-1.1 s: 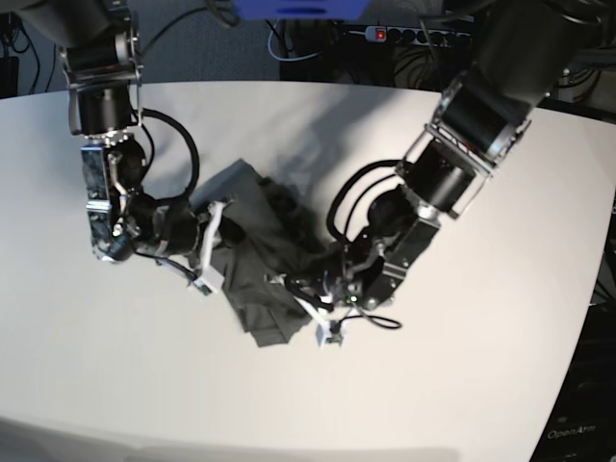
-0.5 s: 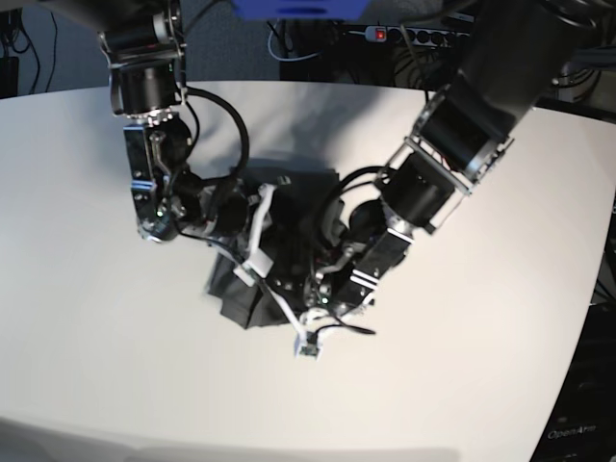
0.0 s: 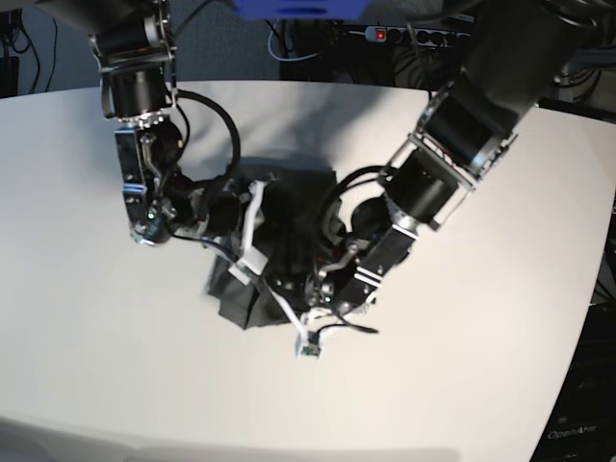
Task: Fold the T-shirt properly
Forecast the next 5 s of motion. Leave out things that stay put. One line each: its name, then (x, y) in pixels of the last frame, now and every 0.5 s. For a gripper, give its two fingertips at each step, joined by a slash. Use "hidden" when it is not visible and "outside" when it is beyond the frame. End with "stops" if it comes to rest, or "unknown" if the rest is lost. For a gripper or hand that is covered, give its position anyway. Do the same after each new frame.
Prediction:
dark grey T-shirt: (276, 244) (264, 244) (256, 242) stops
robot's left gripper: (301, 301)/(299, 300) (308, 331)/(305, 330) (365, 296)/(363, 296) (412, 233)/(410, 233) (396, 187)/(394, 187) (403, 163)/(401, 162) (405, 122)/(403, 121) (399, 66)/(397, 64) (394, 32)/(393, 30) outside (440, 5)/(438, 4)
robot's right gripper: (283, 211)/(283, 211) (263, 213)/(262, 214) (252, 228)/(252, 229) (213, 244)/(213, 245) (149, 188)/(148, 188) (114, 123)/(114, 123) (93, 74)/(92, 75) (101, 18)/(101, 18) outside outside outside

